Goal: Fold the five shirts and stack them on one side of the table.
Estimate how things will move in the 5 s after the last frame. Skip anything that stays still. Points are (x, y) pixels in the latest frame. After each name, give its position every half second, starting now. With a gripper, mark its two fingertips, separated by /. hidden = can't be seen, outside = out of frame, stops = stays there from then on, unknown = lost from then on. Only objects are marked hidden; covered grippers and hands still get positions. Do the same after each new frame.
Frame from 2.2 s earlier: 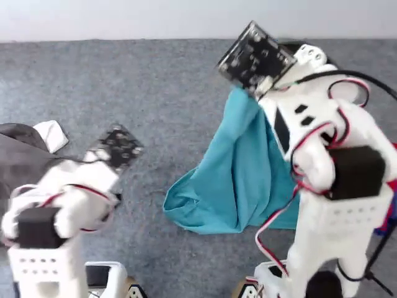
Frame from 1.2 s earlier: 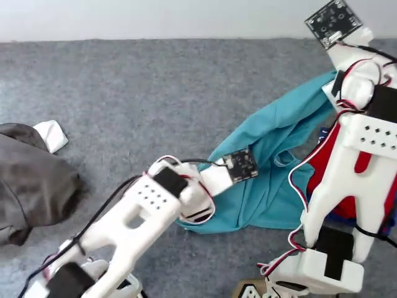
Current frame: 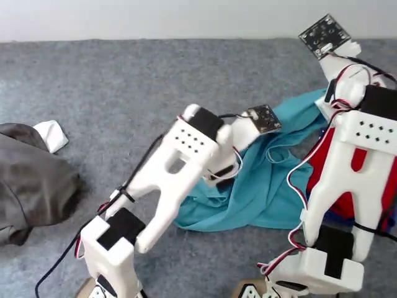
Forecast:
teal T-shirt: (251, 174) (251, 175) (251, 175) (248, 171) (238, 164) (228, 162) (229, 163) (229, 163) (229, 163) (229, 163) (226, 160)
left gripper: (223, 189)/(210, 185) (225, 194)/(216, 191) (220, 189)/(215, 187) (198, 169)/(193, 168) (156, 160)/(151, 160) (125, 167)/(112, 165) (134, 169)/(110, 164) (143, 166)/(122, 160) (143, 173)/(125, 166) (139, 174)/(128, 170) (131, 147)/(125, 146)
right gripper: (323, 101)/(328, 96) (326, 102)/(331, 96) (328, 102)/(333, 96) (320, 93)/(325, 87) (293, 78)/(298, 73) (265, 76)/(270, 71) (257, 79)/(262, 74) stops

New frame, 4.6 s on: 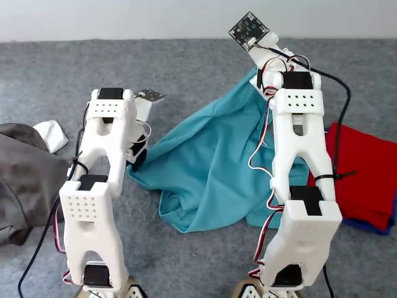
teal T-shirt: (229, 163) (226, 160) (212, 121) (205, 86) (206, 135) (204, 167) (201, 151) (197, 135) (196, 141) (198, 163) (200, 169)
left gripper: (134, 171)/(128, 169) (130, 141)/(125, 140) (91, 70)/(86, 71) (40, 28)/(34, 29) outside outside outside (84, 47)/(79, 49) (91, 75)/(87, 77) (104, 123)/(99, 123) (103, 155)/(98, 154)
right gripper: (257, 79)/(262, 74) (258, 78)/(263, 73) (309, 33)/(314, 29) (363, 14)/(369, 11) outside outside outside (294, 30)/(298, 26) (288, 62)/(292, 58) (277, 114)/(282, 110) (275, 161)/(279, 161)

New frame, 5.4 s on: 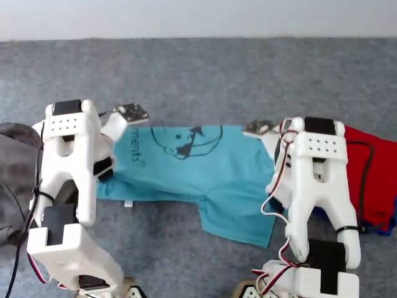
left gripper: (102, 181)/(97, 179) (101, 182)/(90, 178) (98, 177)/(82, 173) (90, 151)/(74, 150) (99, 141)/(85, 142) (107, 131)/(95, 133) (141, 129)/(127, 132) (211, 183)/(197, 185) (228, 213)/(217, 212) (245, 242)/(236, 238) (250, 220)/(243, 217)
right gripper: (273, 199)/(277, 202) (273, 199)/(278, 205) (272, 190)/(280, 197) (269, 145)/(283, 141) (271, 146)/(281, 142) (273, 147)/(280, 143) (289, 134)/(297, 131) (367, 145)/(375, 142) (368, 160)/(376, 157) (369, 175)/(376, 172) (369, 178)/(377, 175)

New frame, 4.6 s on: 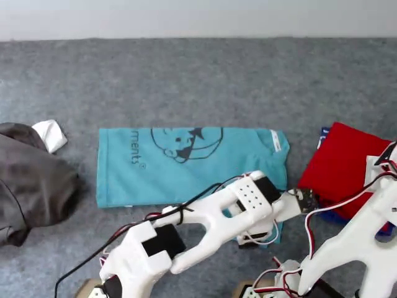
teal T-shirt: (200, 174) (195, 169) (192, 165) (192, 165) (192, 165) (192, 165) (192, 165) (192, 165) (192, 165) (192, 165) (188, 164)
left gripper: (249, 248)/(240, 243) (251, 213)/(244, 210) (246, 187)/(240, 184) (231, 169)/(221, 165) (234, 163)/(225, 160) (217, 171)/(209, 169) (202, 164)/(195, 162) (149, 154)/(136, 151) (112, 156)/(93, 154) (116, 172)/(94, 169) (108, 169)/(97, 166)
right gripper: (369, 178)/(377, 175) (369, 178)/(377, 175) (368, 178)/(376, 175) (362, 175)/(369, 172) stops

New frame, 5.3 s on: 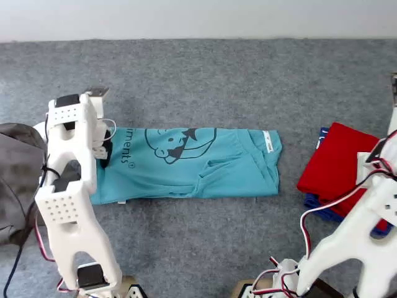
teal T-shirt: (186, 164) (202, 162) (224, 160) (234, 158) (236, 163) (236, 164) (238, 167) (241, 171) stops
left gripper: (104, 168)/(99, 164) (148, 146)/(143, 143) (211, 140)/(206, 137) (253, 145)/(243, 141) (257, 159)/(239, 155) (224, 171)/(216, 170) (222, 166)/(215, 166) (223, 160)/(216, 160) (237, 187)/(230, 187) (248, 190)/(240, 191) (240, 179)/(232, 180)
right gripper: (360, 175)/(368, 172) (359, 177)/(366, 173) (355, 180)/(362, 177) stops

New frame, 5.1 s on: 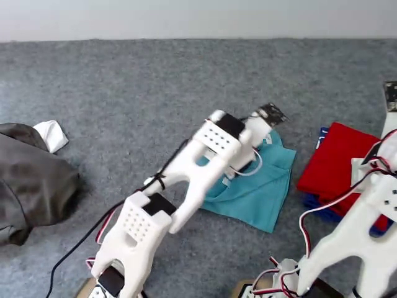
left gripper: (236, 176)/(229, 176) (262, 209)/(255, 210) (244, 176)/(236, 176) (230, 166)/(222, 166) (217, 156)/(209, 157) (191, 153)/(182, 155) (145, 162)/(137, 165) (100, 171)/(92, 175) (73, 177)/(65, 181) stops
right gripper: (354, 180)/(362, 177) (354, 180)/(362, 177) (354, 180)/(362, 177) (347, 178)/(354, 175) (339, 176)/(347, 173) (318, 171)/(325, 169) (274, 163)/(282, 161) (231, 156)/(238, 153) (210, 147)/(217, 145) (223, 138)/(230, 136) (235, 129)/(242, 127)

